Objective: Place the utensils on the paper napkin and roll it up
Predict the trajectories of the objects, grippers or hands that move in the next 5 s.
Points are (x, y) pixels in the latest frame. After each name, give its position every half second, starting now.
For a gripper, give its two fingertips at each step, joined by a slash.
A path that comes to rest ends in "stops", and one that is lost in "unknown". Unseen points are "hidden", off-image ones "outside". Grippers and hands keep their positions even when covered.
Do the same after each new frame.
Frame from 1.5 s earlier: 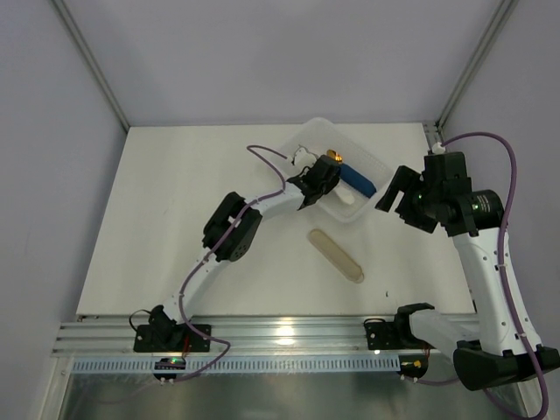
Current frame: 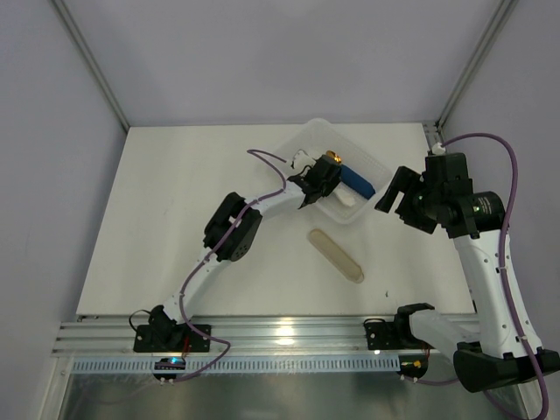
white plastic basket: (333, 171) (328, 174) (322, 178) (316, 183) (314, 186) (314, 186) (314, 185) (312, 184) (311, 184) stops
blue napkin roll with gold utensils: (353, 176) (349, 179) (344, 183) (340, 188) (338, 190) (338, 190) (337, 189) (336, 188) stops
white napkin roll with silver utensils: (333, 186) (330, 188) (326, 191) (321, 195) (318, 197) (318, 197) (317, 196) (316, 195) (315, 195) stops
robot's left gripper: (332, 185)/(337, 180) (329, 188)/(336, 180) (323, 191)/(333, 181) (319, 196)/(329, 185) (318, 198)/(330, 186) (318, 198)/(329, 185) (318, 198)/(329, 185) (316, 196)/(327, 183) (316, 196)/(327, 183) (314, 198)/(326, 184) (312, 201)/(324, 187)
robot's right gripper: (378, 207)/(405, 220) (378, 207)/(405, 220) (378, 207)/(405, 220) (378, 207)/(405, 220) (374, 210)/(400, 223) (356, 200)/(376, 212) (353, 202)/(369, 211) (361, 203)/(365, 207) stops

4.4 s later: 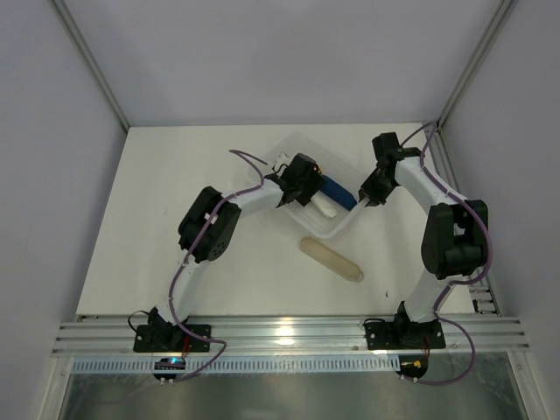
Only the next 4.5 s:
white napkin roll with silver utensils: (314, 197) (313, 199) (312, 200) (310, 202) (308, 204) (306, 206) (304, 207) (303, 205) stops
robot's left gripper: (314, 198)/(326, 184) (312, 201)/(324, 187) (311, 201)/(323, 188) (308, 203)/(320, 190) (305, 210)/(318, 196) (301, 213)/(314, 201) (295, 215)/(309, 203) (293, 201)/(309, 191) (294, 188)/(311, 177) (287, 180)/(305, 170)
robot's right gripper: (362, 203)/(366, 206) (361, 202)/(365, 205) (361, 202)/(365, 205) (360, 203)/(364, 205) (360, 203)/(364, 205) (360, 203)/(364, 205) (360, 203)/(364, 205) (359, 202)/(363, 205) (357, 201)/(364, 206) (352, 191)/(377, 206)

